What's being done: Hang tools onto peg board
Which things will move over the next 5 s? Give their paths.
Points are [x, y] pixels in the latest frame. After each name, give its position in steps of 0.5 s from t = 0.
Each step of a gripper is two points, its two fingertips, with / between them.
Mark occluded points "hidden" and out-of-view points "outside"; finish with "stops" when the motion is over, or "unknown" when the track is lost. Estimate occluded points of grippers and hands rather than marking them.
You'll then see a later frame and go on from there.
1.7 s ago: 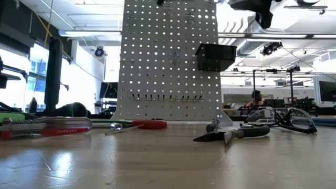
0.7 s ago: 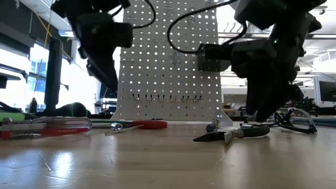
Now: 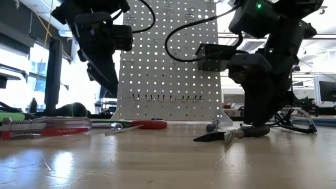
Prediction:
short silver socket: [247, 126] [248, 126] hidden hidden [217, 29] hidden hidden hidden hidden hidden hidden
silver socket: [222, 130] [222, 130] [222, 130] [222, 130] [222, 130] [222, 130] [222, 130] [222, 129] [225, 128] [231, 126] [234, 126]
robot's left gripper: [116, 93]/[117, 85] [115, 93]/[117, 85] [113, 94]/[116, 86] [113, 96]/[116, 89] [113, 96]/[116, 89] [111, 95]/[114, 88] [108, 95]/[111, 86] [108, 94]/[112, 86] [110, 95]/[114, 87] stops
robot's right gripper: [246, 124]/[254, 128] [241, 129]/[249, 133] [251, 134]/[253, 134] [214, 28]/[214, 28] [219, 36]/[220, 37] [223, 43]/[222, 63] [226, 125]/[227, 125] [227, 132]/[227, 132] [222, 108]/[222, 108] [222, 107]/[226, 112] [225, 114]/[231, 114]

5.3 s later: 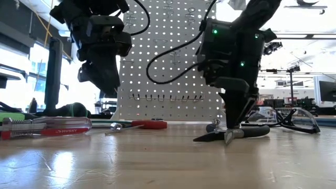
silver socket: [234, 126] [235, 127] [233, 93] [223, 58] [217, 37] hidden hidden hidden hidden hidden hidden
robot's left gripper: [113, 95]/[118, 87] [113, 95]/[119, 87] [112, 95]/[117, 86] [111, 94]/[116, 85] [113, 91]/[118, 80] [115, 90]/[119, 79] stops
robot's right gripper: [230, 131]/[235, 129] [242, 134]/[242, 134] [234, 92]/[234, 92] [211, 18]/[211, 18] [215, 46]/[218, 47] [206, 20]/[213, 27] [266, 28]/[273, 39] [321, 91]/outside outside [327, 130]/outside [320, 121]/[327, 123]

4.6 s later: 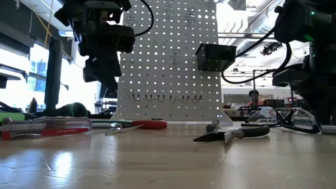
silver socket: [329, 130] hidden hidden hidden hidden hidden hidden [278, 59] [219, 33] hidden hidden
robot's right gripper: [324, 129]/outside [329, 120]/[335, 122] outside outside outside outside outside [267, 49]/[267, 51] [215, 33]/[216, 34] [205, 40]/[209, 43] [250, 9]/[253, 19]

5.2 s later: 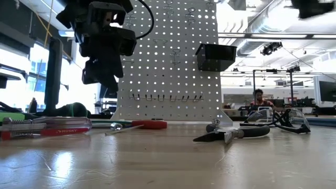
metal socket: hidden hidden hidden hidden hidden hidden hidden [279, 92] [215, 23] hidden hidden
robot's left gripper: [116, 90]/[121, 78] [111, 87]/[114, 74] [111, 87]/[113, 74] [111, 88]/[114, 74] [111, 88]/[113, 74] [112, 88]/[114, 75] [112, 88]/[114, 75] [114, 88]/[117, 75] [108, 90]/[112, 78] [109, 90]/[114, 78] [110, 91]/[115, 79]
robot's right gripper: [297, 2]/[303, 17] outside outside outside outside outside outside [236, 73]/[238, 75] [214, 25]/[215, 26] [208, 32]/[216, 37] outside/[217, 4]

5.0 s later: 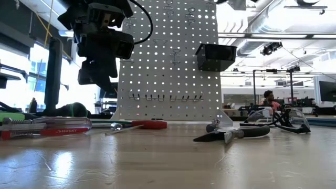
round chrome socket: [216, 122] [216, 122] [216, 122] [216, 122] [216, 122] [216, 122] [216, 122] [219, 100] [224, 63] [228, 25] hidden
robot's left gripper: [110, 91]/[115, 79] [109, 90]/[113, 78] [105, 89]/[111, 76] [107, 85]/[112, 71] [97, 66]/[97, 66] [90, 59]/[90, 59] [86, 72]/[86, 72] [84, 72]/[84, 72] [98, 34]/[98, 34] [120, 38]/[120, 38] [142, 18]/[142, 18]
robot's right gripper: outside/[217, 4] [224, 76]/[236, 85] [213, 116]/[225, 118] [207, 111]/[219, 114] [197, 112]/[209, 116] [211, 109]/[224, 111] [210, 115]/[224, 117] [207, 122]/[221, 124] [207, 111]/[210, 112] [225, 29]/[228, 29] [213, 44]/[215, 45]

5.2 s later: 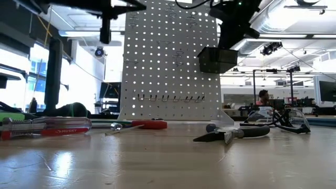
small dark tool bit: [157, 120] [157, 120] [157, 120] [157, 120] [157, 120] [157, 120] [158, 120] [184, 78] hidden hidden hidden
robot's left gripper: [147, 7]/[147, 7] [151, 5]/[151, 4] [145, 33]/[147, 27] [156, 97]/[166, 89] [155, 114]/[165, 112] [153, 116]/[163, 117] [156, 130]/[162, 131] [181, 97]/[184, 95] [219, 25]/[222, 21] [212, 38]/[218, 35] [214, 17]/[221, 5]
robot's right gripper: [219, 51]/[221, 51] [214, 38]/[222, 43] [220, 9]/[228, 19] [223, 13]/[232, 21] [224, 14]/[233, 22] [224, 15]/[233, 22] [225, 15]/[234, 23] [223, 4]/[231, 14] outside/[233, 4] stops

